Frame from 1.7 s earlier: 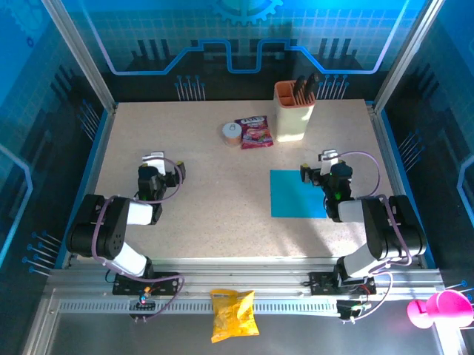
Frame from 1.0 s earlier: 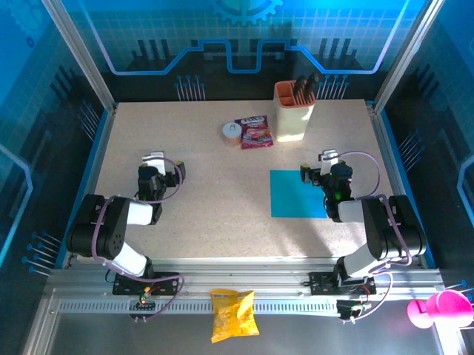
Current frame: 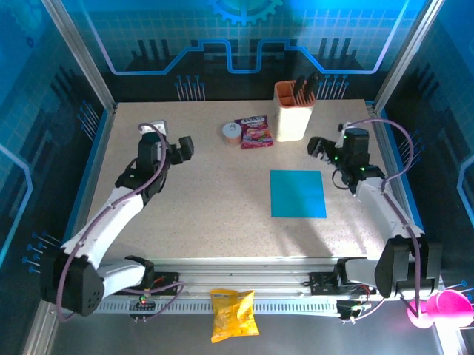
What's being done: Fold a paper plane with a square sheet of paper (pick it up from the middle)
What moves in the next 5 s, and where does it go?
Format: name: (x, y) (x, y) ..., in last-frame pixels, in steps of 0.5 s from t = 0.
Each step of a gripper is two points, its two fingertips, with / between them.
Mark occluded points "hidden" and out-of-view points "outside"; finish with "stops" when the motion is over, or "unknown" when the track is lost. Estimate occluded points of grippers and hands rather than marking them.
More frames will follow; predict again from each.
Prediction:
blue square paper sheet: (298, 194) (279, 195) (260, 195) (243, 199) (235, 208) stops
robot's left gripper: (157, 145)/(185, 140) (177, 189)/(204, 184) (173, 200)/(199, 193) (174, 203)/(199, 196) (179, 206)/(203, 196) (206, 203)/(232, 197) (222, 203)/(248, 199) (222, 204)/(248, 200) (222, 205)/(248, 202) stops
robot's right gripper: (314, 142)/(337, 150) (286, 188)/(308, 196) (268, 193)/(290, 197) (221, 204)/(244, 208) (232, 190)/(259, 193) (283, 205)/(308, 209) (278, 214)/(302, 215) (279, 217)/(302, 219) stops

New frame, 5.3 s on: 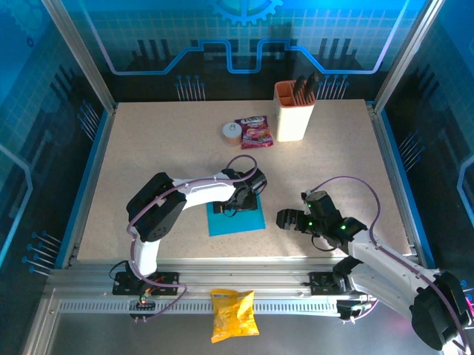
blue square paper sheet: (235, 208) (235, 207) (237, 205) (245, 207) (253, 209) (248, 209) (243, 210) stops
robot's left gripper: (221, 208)/(246, 206) (223, 208)/(245, 206) (227, 204)/(241, 203) (243, 194)/(255, 192) (243, 209)/(254, 207) (229, 211)/(246, 208) (221, 209)/(240, 208) (216, 209)/(236, 209) stops
robot's right gripper: (280, 217)/(302, 221) (281, 216)/(303, 220) (281, 216)/(303, 220) (284, 215)/(306, 220) (285, 210)/(307, 215) (277, 211)/(297, 217) (271, 212)/(290, 217) (260, 209)/(275, 213) (256, 205)/(260, 206) (255, 203)/(255, 203) (254, 202)/(254, 202)

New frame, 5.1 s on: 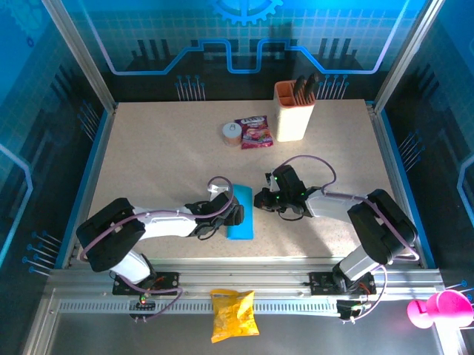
robot's left gripper: (216, 210)/(238, 211) (216, 210)/(238, 211) (216, 210)/(238, 211) (216, 210)/(238, 212) (216, 210)/(238, 212) (216, 210)/(237, 211) (216, 210)/(237, 211) (215, 210)/(237, 211) (218, 199)/(230, 198) (232, 208)/(235, 208) (228, 211)/(230, 211)
robot's right gripper: (254, 203)/(254, 203) (260, 206)/(260, 206) (262, 203)/(262, 203) (253, 212)/(253, 212) (257, 206)/(257, 206) (261, 204)/(261, 204) (249, 213)/(250, 213) (244, 212)/(244, 212) stops

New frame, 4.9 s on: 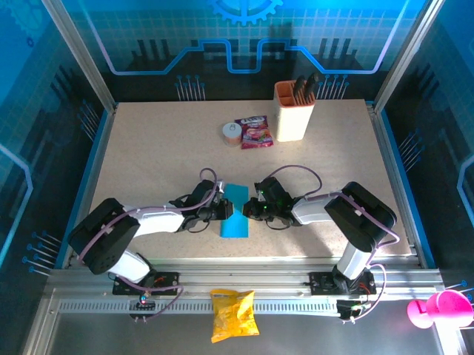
robot's left gripper: (229, 208)/(231, 208) (226, 210)/(229, 210) (230, 196)/(231, 196) (226, 201)/(226, 201) (231, 182)/(231, 182) (228, 190)/(228, 190) (225, 191)/(225, 191) (234, 202)/(234, 202) (227, 225)/(227, 225) (223, 230)/(224, 230) (228, 223)/(228, 223)

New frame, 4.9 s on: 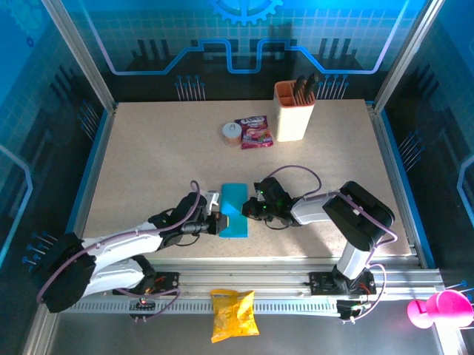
robot's left gripper: (227, 221)/(228, 221) (228, 236)/(229, 236) (229, 197)/(230, 197) (228, 188)/(228, 188) (224, 196)/(224, 196) (223, 194)/(223, 194) (224, 188)/(224, 188) (222, 192)/(222, 192) stops
robot's right gripper: (243, 213)/(243, 213) (243, 213)/(243, 213) (243, 213)/(243, 213) (242, 213)/(242, 213) (242, 213)/(242, 213) (242, 213)/(242, 213) (241, 213)/(241, 213) (241, 213)/(241, 213) (238, 211)/(238, 211) (235, 205)/(235, 205) (216, 218)/(216, 218)

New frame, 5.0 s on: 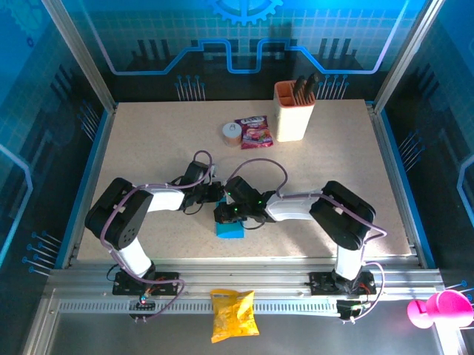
robot's left gripper: (222, 192)/(222, 192) (221, 192)/(221, 192) (222, 193)/(222, 193) (224, 194)/(224, 194) (224, 192)/(225, 192) (224, 192)/(224, 192) (221, 193)/(222, 193) (225, 208)/(225, 208) (225, 210)/(225, 210) (222, 197)/(222, 197) (224, 192)/(224, 192)
robot's right gripper: (216, 218)/(216, 218) (214, 220)/(214, 220) (216, 223)/(216, 223) (217, 240)/(217, 240) (231, 246)/(231, 246) (220, 230)/(220, 230) stops

